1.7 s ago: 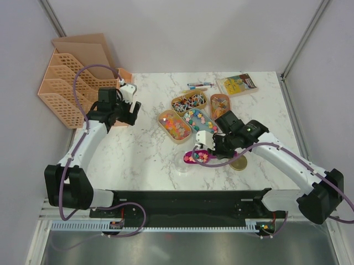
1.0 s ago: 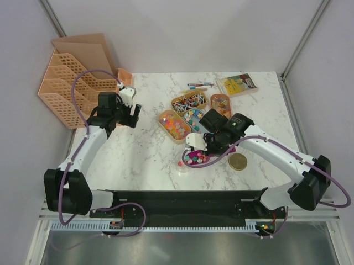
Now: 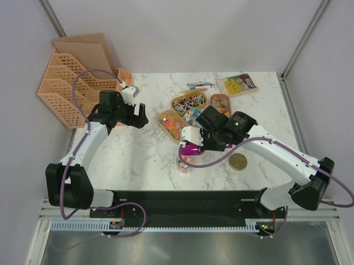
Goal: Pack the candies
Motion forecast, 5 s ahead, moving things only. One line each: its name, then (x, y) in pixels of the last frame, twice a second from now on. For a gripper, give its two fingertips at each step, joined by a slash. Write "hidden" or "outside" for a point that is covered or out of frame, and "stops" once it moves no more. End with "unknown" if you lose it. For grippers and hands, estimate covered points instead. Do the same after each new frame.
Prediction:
magenta plastic scoop: (204, 148) (194, 139) (185, 132) (182, 131) (181, 131) (195, 130) (209, 129) (218, 130) (220, 139) stops
tan tray of gummy candies: (175, 126) (175, 126) (175, 126) (175, 126) (175, 126) (175, 126) (175, 126) (175, 127) (179, 130) (184, 133) (184, 133)
robot's left gripper: (132, 115)/(147, 121) (157, 128)/(161, 129) (160, 128)/(163, 129) (163, 128)/(163, 128) (164, 127)/(164, 127) (161, 124)/(164, 124) (147, 101)/(147, 101) (153, 108)/(153, 108) (162, 124)/(162, 124) (168, 137)/(168, 137) (175, 150)/(175, 150)
robot's right gripper: (213, 148)/(213, 144) (201, 138)/(202, 134) (194, 132)/(195, 128) (192, 132)/(193, 128) (197, 138)/(198, 129) (200, 134)/(201, 129) (221, 137)/(224, 133) (228, 139)/(231, 136) (231, 147)/(234, 144) stops

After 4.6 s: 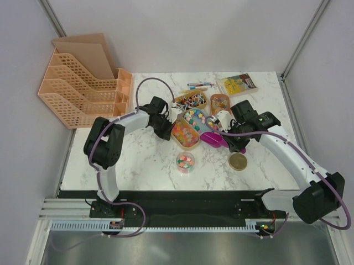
magenta plastic scoop: (220, 142) (221, 141) (222, 141) (223, 141) (224, 140) (225, 139) (226, 140) (213, 122) (207, 134) (202, 133) (197, 132)
tan tray of gummy candies: (184, 133) (184, 133) (183, 131) (178, 129) (179, 129) (180, 128) (180, 128) (180, 128) (180, 128) (182, 130) (183, 131)
robot's left gripper: (169, 139)/(169, 139) (178, 151)/(178, 151) (190, 148)/(190, 148) (196, 139)/(196, 139) (172, 146)/(172, 146) (176, 147)/(176, 147) (193, 148)/(193, 148) (169, 110)/(169, 110) (157, 110)/(157, 110) (167, 112)/(167, 112) (167, 120)/(167, 120)
robot's right gripper: (231, 150)/(234, 146) (231, 148)/(234, 145) (232, 149)/(235, 146) (234, 149)/(237, 146) (234, 148)/(237, 145) (235, 148)/(238, 145) (235, 149)/(238, 146) (224, 127)/(226, 124) (217, 139)/(219, 136) (211, 137)/(213, 134) (208, 137)/(209, 133)

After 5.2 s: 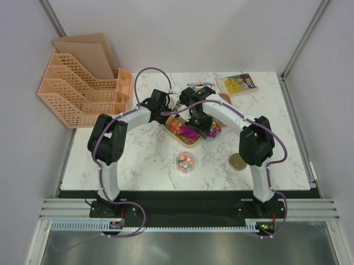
magenta plastic scoop: (195, 132) (191, 131) (190, 134) (190, 136) (190, 134) (193, 133) (207, 136) (211, 153) (208, 155) (208, 154) (207, 150)
robot's left gripper: (167, 120)/(167, 120) (167, 121)/(167, 121) (167, 121)/(167, 121) (164, 120)/(164, 120) (151, 108)/(151, 108) (143, 108)/(143, 108) (135, 109)/(135, 109) (128, 108)/(145, 116) (129, 111)/(145, 118) (124, 109)/(141, 114) (123, 108)/(141, 113)
robot's right gripper: (205, 138)/(207, 134) (202, 137)/(204, 134) (200, 139)/(202, 135) (200, 144)/(202, 141) (201, 145)/(203, 142) (206, 144)/(208, 140) (227, 143)/(227, 138) (232, 153)/(231, 148) (228, 150)/(227, 146) (227, 146)/(225, 141) (224, 143)/(222, 139)

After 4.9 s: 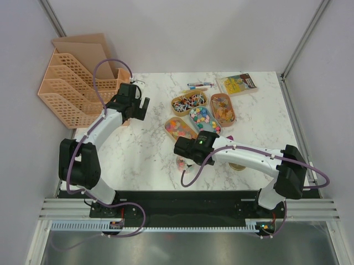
magenta plastic scoop: (207, 150) (208, 150) (196, 130) (187, 121) (191, 114) (198, 110) (225, 106) (238, 110) (234, 117) (227, 116) (222, 115)
robot's left gripper: (123, 109)/(141, 114) (125, 107)/(142, 112) (160, 115)/(160, 115) (166, 116)/(166, 116) (168, 117)/(168, 117) (169, 114)/(169, 114) (172, 82)/(172, 82) (176, 85)/(176, 85) (173, 89)/(173, 89) (170, 95)/(170, 95) (166, 95)/(166, 95)
robot's right gripper: (224, 144)/(222, 139) (226, 144)/(223, 139) (215, 134)/(215, 129) (200, 127)/(201, 123) (197, 119)/(198, 114) (197, 112)/(199, 107) (230, 104)/(234, 101) (240, 114)/(244, 111) (239, 119)/(243, 117) (231, 121)/(235, 119) (228, 122)/(231, 120)

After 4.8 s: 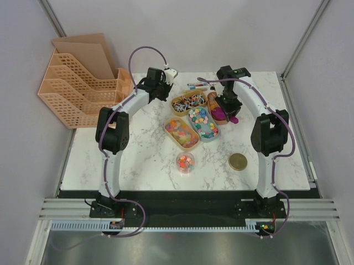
magenta plastic scoop: (223, 115) (221, 115) (219, 115) (218, 112) (218, 109) (217, 105) (213, 111) (210, 134) (209, 147) (208, 147) (212, 137)
robot's left gripper: (168, 95)/(168, 95) (166, 95)/(166, 95) (164, 93)/(164, 93) (171, 97)/(171, 97) (170, 99)/(170, 99) (158, 96)/(158, 96) (149, 92)/(149, 92) (141, 97)/(141, 97) (138, 101)/(138, 101) (131, 97)/(147, 104) (134, 92)/(151, 99)
robot's right gripper: (228, 120)/(232, 118) (227, 122)/(230, 121) (222, 125)/(226, 125) (220, 121)/(224, 121) (221, 119)/(224, 119) (221, 115)/(225, 114) (228, 118)/(231, 115) (227, 136)/(226, 131) (226, 141)/(224, 137) (224, 140)/(221, 136) (224, 138)/(221, 133)

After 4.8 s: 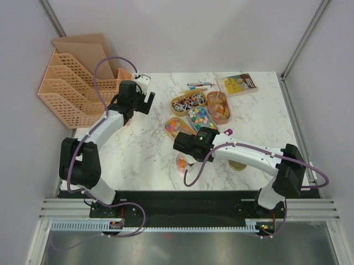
magenta plastic scoop: (207, 147) (222, 116) (236, 115) (240, 117) (240, 118) (240, 118) (240, 120) (239, 117) (233, 103) (225, 107) (219, 106)
tan tray of gummy candies: (181, 134) (181, 134) (181, 134) (181, 134) (181, 134) (181, 134) (181, 134) (181, 137) (179, 143) stops
blue tray of star candies: (203, 124) (203, 124) (203, 124) (203, 124) (203, 124) (203, 124) (203, 124) (204, 126) (212, 139) (215, 143) (216, 145)
tan tray of lollipops: (189, 103) (189, 103) (189, 103) (189, 103) (189, 103) (189, 103) (188, 103) (183, 107) (185, 118) (190, 121) (192, 122)
robot's left gripper: (131, 97)/(148, 104) (156, 83)/(164, 87) (173, 92)/(179, 95) (185, 109)/(189, 114) (181, 105)/(186, 110) (181, 106)/(185, 112) (183, 113)/(184, 115) (178, 120)/(178, 120) (175, 130)/(175, 130) (181, 131)/(181, 131) (182, 121)/(182, 134)
robot's right gripper: (223, 139)/(220, 135) (244, 121)/(245, 116) (251, 124)/(253, 120) (254, 126)/(257, 123) (254, 127)/(256, 123) (254, 128)/(256, 124) (254, 130)/(257, 127) (253, 125)/(255, 121) (252, 104)/(253, 99) (245, 107)/(244, 103) (236, 105)/(235, 101)

